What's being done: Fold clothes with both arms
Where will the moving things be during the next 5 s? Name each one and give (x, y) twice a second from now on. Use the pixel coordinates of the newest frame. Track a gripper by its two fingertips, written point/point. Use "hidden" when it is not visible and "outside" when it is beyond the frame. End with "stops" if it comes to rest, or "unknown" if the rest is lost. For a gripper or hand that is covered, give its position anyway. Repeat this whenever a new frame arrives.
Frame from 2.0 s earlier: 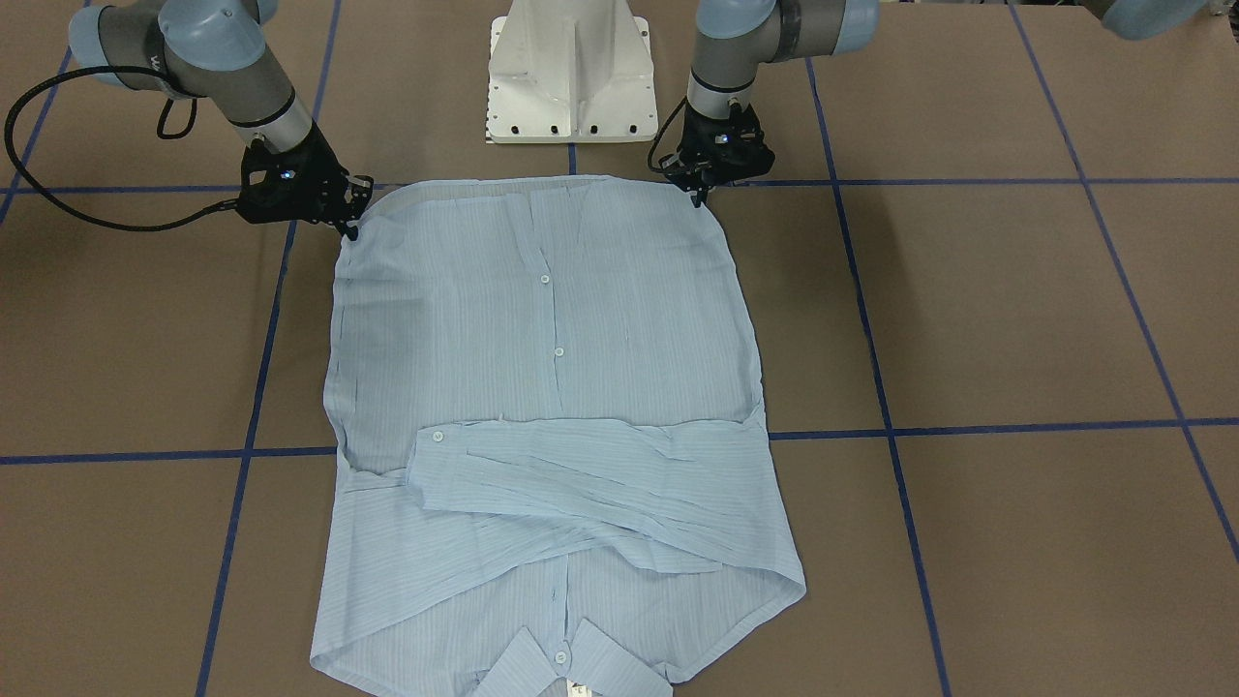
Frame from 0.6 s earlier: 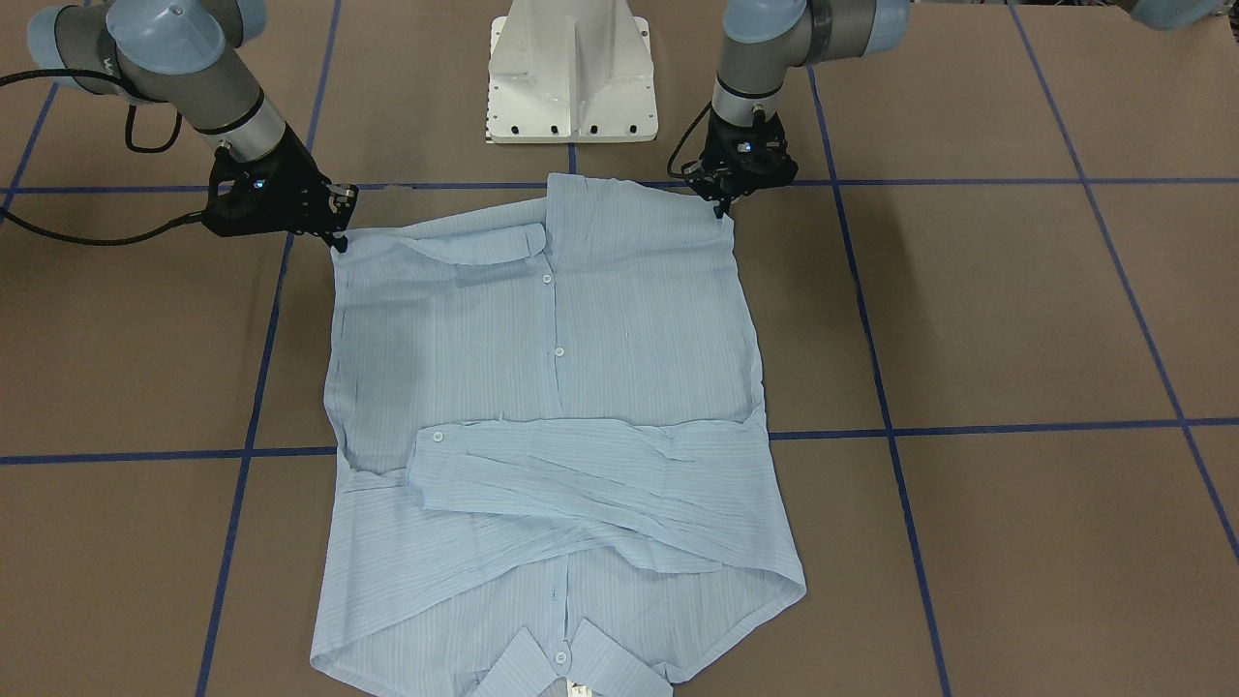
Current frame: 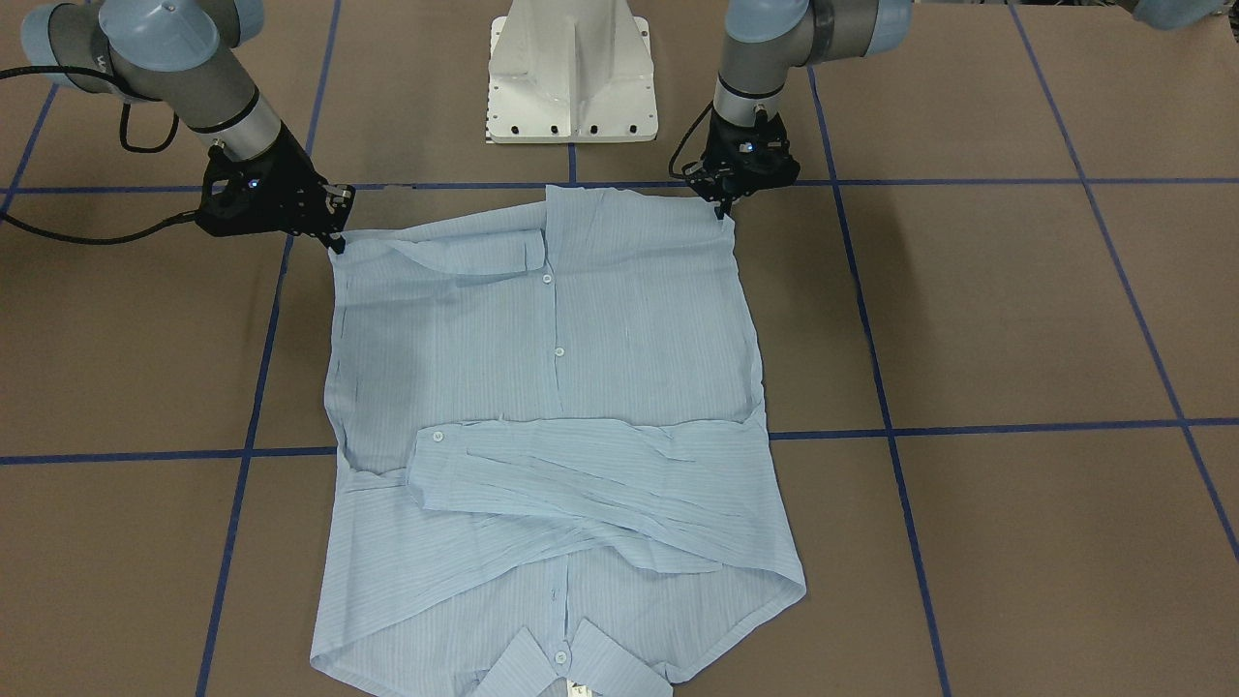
light blue shirt: (554, 447) (554, 471) (554, 495) (554, 509) (554, 522) (554, 528) stops
robot's left gripper: (720, 218)/(719, 219) (733, 247)/(733, 247) (776, 309)/(775, 309) (779, 406)/(777, 406) (787, 474)/(786, 474) (791, 526)/(790, 526) (796, 544)/(795, 545) (801, 550)/(800, 550) (805, 550)/(802, 550) (851, 529)/(800, 539) (856, 513)/(784, 526)
robot's right gripper: (340, 251)/(340, 251) (335, 272)/(335, 272) (337, 346)/(337, 346) (314, 460)/(314, 460) (332, 527)/(332, 527) (296, 568)/(296, 568) (283, 577)/(283, 577) (286, 580)/(286, 580) (304, 583)/(290, 580) (343, 562)/(266, 551) (360, 468)/(291, 464)

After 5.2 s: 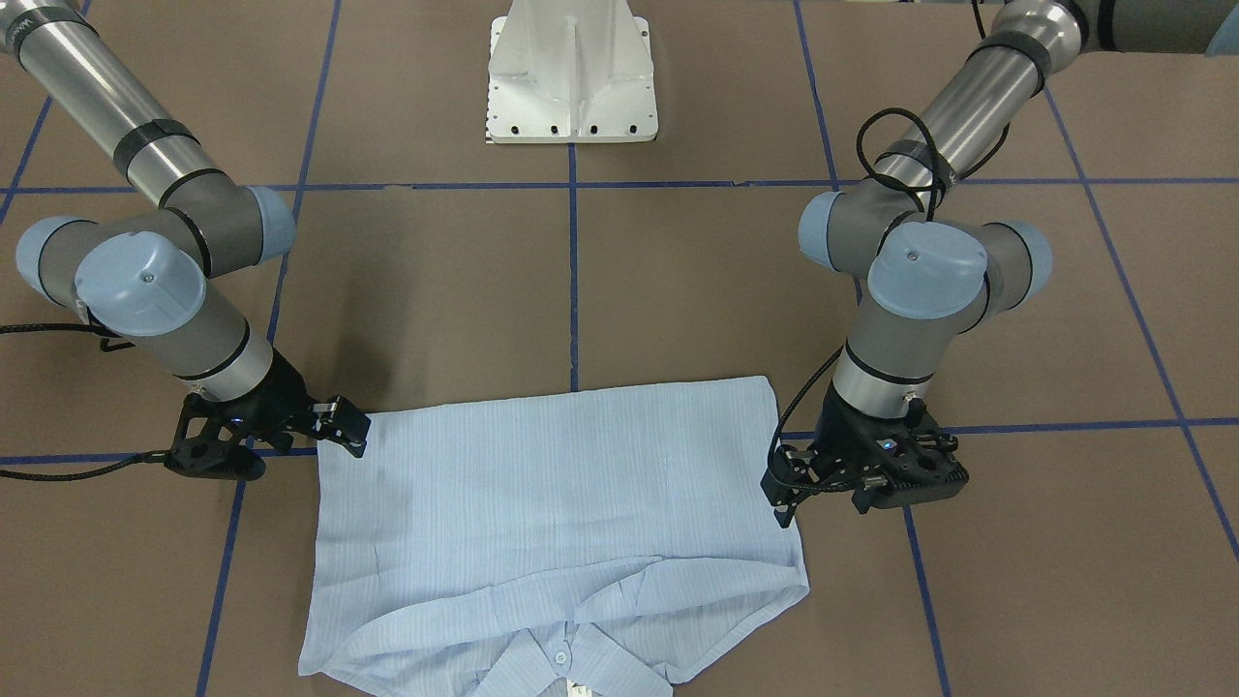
light blue shirt: (552, 536) (552, 536) (552, 536) (505, 490) (439, 423) (380, 360) (384, 327) (387, 306) stops
robot's left gripper: (855, 512)/(783, 524) (854, 510)/(781, 522) (854, 511)/(781, 522) (850, 509)/(778, 520) (844, 496)/(770, 507) (835, 479)/(762, 490) (820, 455)/(747, 463) (788, 434)/(716, 438) (673, 338)/(609, 344) (622, 316)/(566, 324) (620, 318)/(567, 326)
robot's right gripper: (360, 452)/(292, 449) (372, 434)/(306, 431) (367, 431)/(324, 430) (340, 413)/(339, 413) (285, 306)/(284, 306) (250, 148)/(250, 148) (310, 63)/(307, 64) (377, 58)/(341, 80) (361, 106)/(304, 139) (344, 116)/(285, 149) (342, 118)/(282, 151)

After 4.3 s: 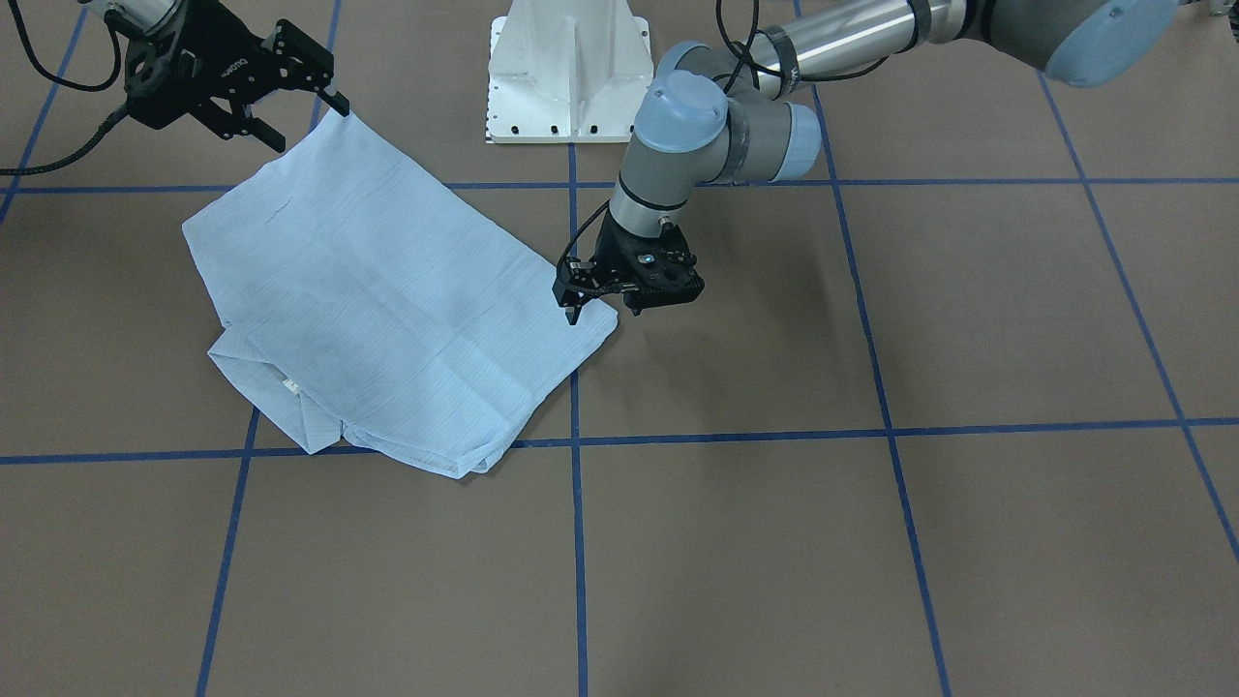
light blue shirt: (387, 306) (387, 306) (387, 306) (386, 306) (417, 330) (475, 373) (534, 416) (542, 430) (548, 442) (554, 453) (554, 453)
robot's left gripper: (630, 315)/(572, 323) (619, 318)/(566, 326) (619, 316)/(568, 324) (606, 316)/(576, 320) (598, 321)/(598, 321) (664, 408)/(664, 408) (707, 557)/(706, 557) (691, 620)/(690, 620) (699, 622)/(677, 623) (732, 607)/(653, 611) (753, 491)/(682, 492)
robot's right gripper: (347, 114)/(289, 148) (343, 117)/(283, 151) (341, 119)/(282, 152) (339, 121)/(280, 153) (337, 126)/(277, 158) (329, 139)/(268, 169) (329, 160)/(267, 188) (322, 167)/(260, 195) (322, 172)/(260, 199) (335, 187)/(273, 213) (331, 206)/(268, 229)

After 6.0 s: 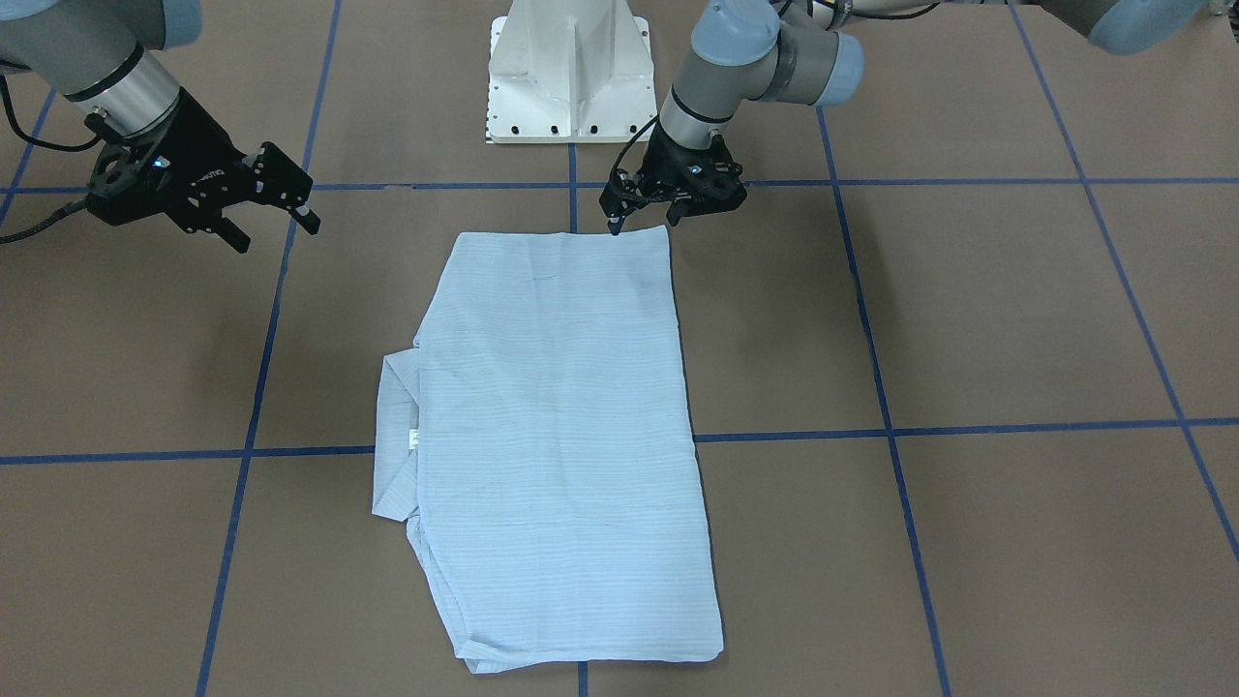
robot's left gripper: (667, 227)/(613, 235) (667, 224)/(616, 235) (668, 232)/(623, 243) (663, 239)/(631, 247) (646, 243)/(646, 244) (647, 245)/(646, 245) (634, 239)/(634, 239) (626, 238)/(625, 238) stops
robot's right gripper: (316, 232)/(251, 249) (317, 233)/(253, 250) (317, 234)/(253, 251) (316, 237)/(251, 253) (315, 238)/(251, 253) (334, 236)/(270, 249) (414, 228)/(355, 231) (499, 207)/(441, 194) (511, 225)/(461, 199) (516, 245)/(468, 217) (520, 255)/(472, 228)

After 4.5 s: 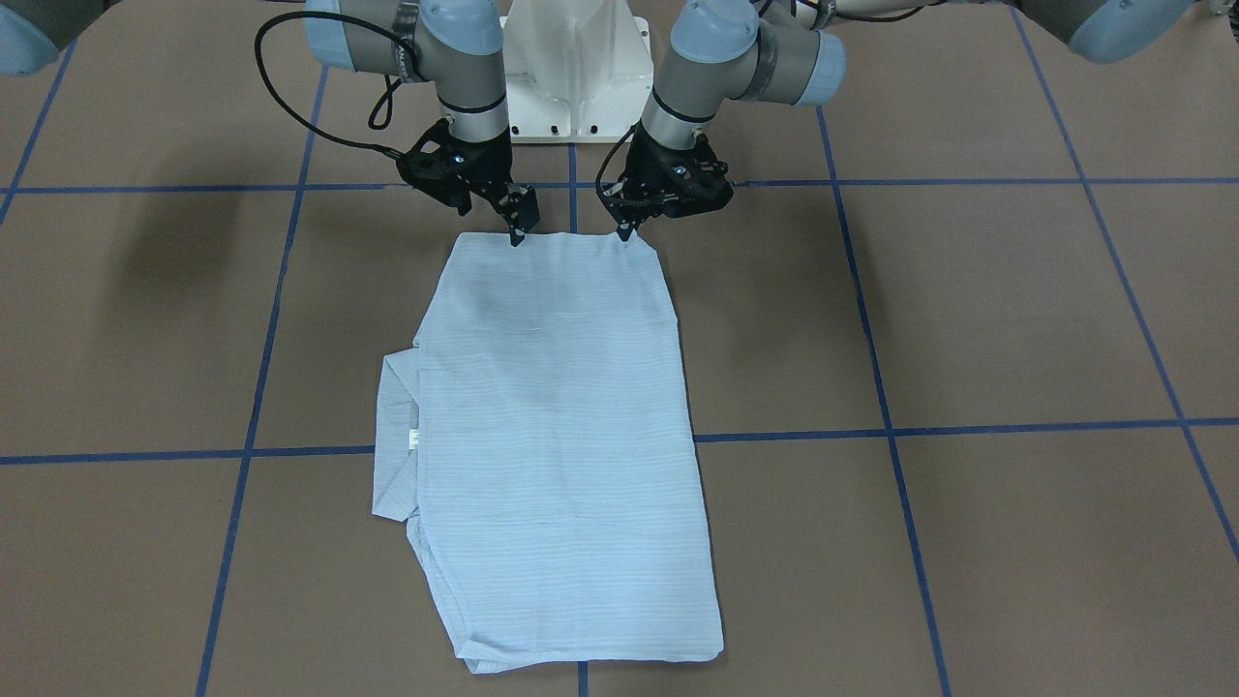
robot's right gripper: (516, 244)/(467, 216) (519, 254)/(471, 226) (522, 262)/(476, 235) (519, 258)/(472, 230) (512, 252)/(465, 224) (510, 250)/(463, 222) (511, 249)/(464, 221) (510, 252)/(463, 224) (507, 258)/(460, 229) (504, 256)/(466, 233) (497, 248)/(485, 241)

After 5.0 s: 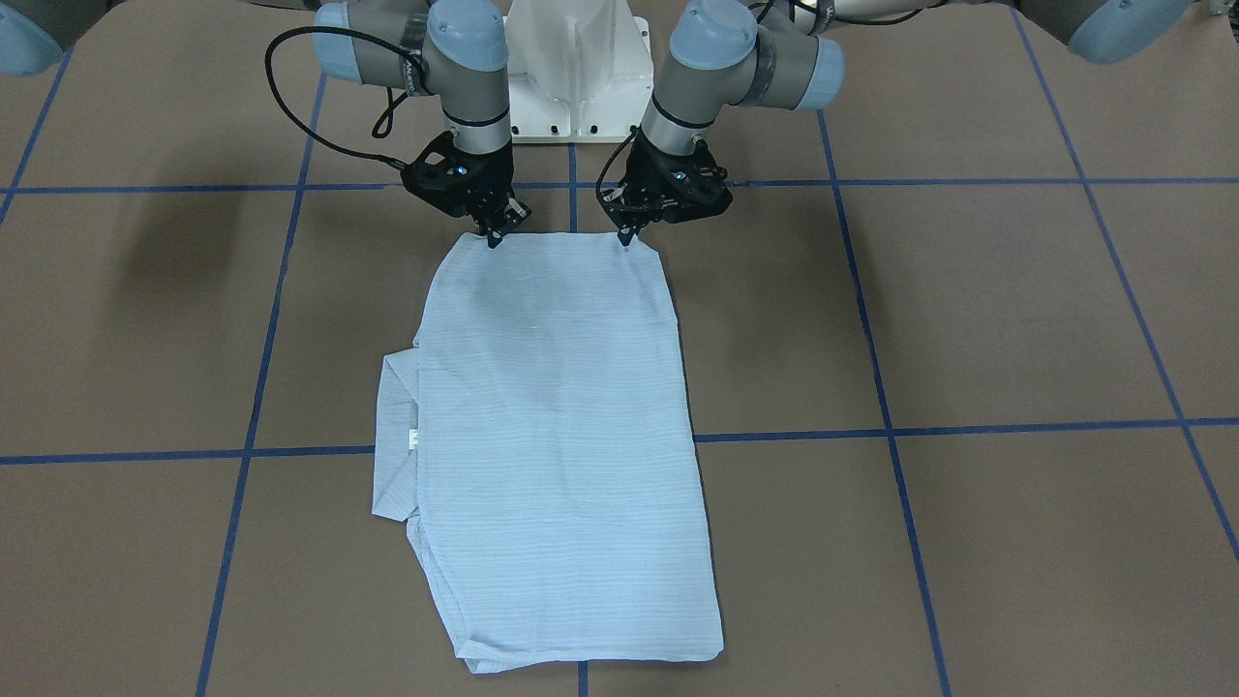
light blue shirt: (554, 453) (554, 451) (551, 436) (550, 400) (550, 337) (551, 351) (552, 368) (554, 384) (554, 394) stops
robot's left gripper: (623, 244)/(623, 244) (621, 243)/(620, 244) (614, 234)/(614, 234) (605, 180)/(604, 180) (603, 106)/(602, 106) (617, 124)/(616, 124) (637, 216)/(636, 216) (643, 279)/(643, 279) (657, 319)/(656, 319) (661, 357)/(660, 357) (674, 372)/(673, 373)
robot's right gripper: (496, 247)/(487, 242) (497, 240)/(497, 240) (496, 224)/(496, 224) (497, 189)/(497, 189) (502, 134)/(502, 134) (490, 153)/(490, 153) (478, 225)/(477, 225) (468, 300)/(467, 300) (470, 355)/(469, 355) (482, 398)/(481, 398) (496, 419)/(495, 418)

